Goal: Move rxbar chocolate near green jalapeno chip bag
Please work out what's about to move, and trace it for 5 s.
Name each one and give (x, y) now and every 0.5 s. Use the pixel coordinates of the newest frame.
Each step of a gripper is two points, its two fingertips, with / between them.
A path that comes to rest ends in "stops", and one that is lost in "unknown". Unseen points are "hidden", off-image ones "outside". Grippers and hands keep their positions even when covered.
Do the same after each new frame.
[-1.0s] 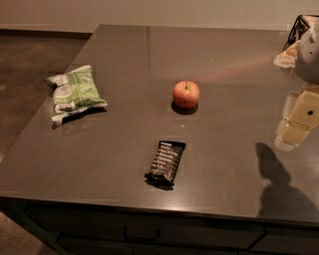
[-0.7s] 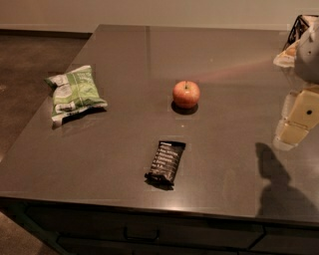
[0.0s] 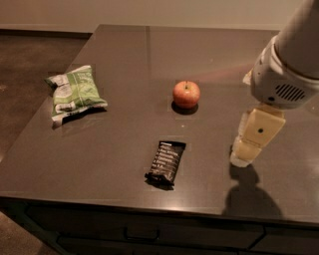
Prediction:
black rxbar chocolate bar: (165, 163) (165, 163) (165, 163) (165, 163) (165, 163) (165, 164) (165, 164) (165, 164) (166, 163) (146, 153) (126, 143)
robot gripper with beige fingers: (238, 164)/(244, 81) (201, 173)/(217, 93) (168, 178)/(192, 103) (151, 189)/(179, 118) (142, 197)/(171, 128) (144, 192)/(169, 136) (147, 187)/(167, 144) (149, 183)/(166, 151) (152, 180)/(164, 156) (136, 161)/(145, 143) (120, 143)/(126, 130)

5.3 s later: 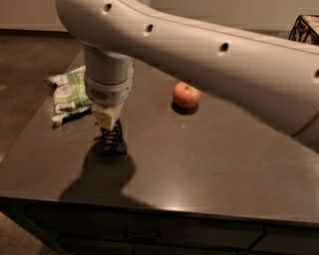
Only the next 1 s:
black rxbar chocolate bar: (112, 136) (101, 130) (92, 128)
robot gripper with beige fingers: (110, 130)/(114, 121) (97, 122)/(103, 111) (83, 120)/(95, 100)

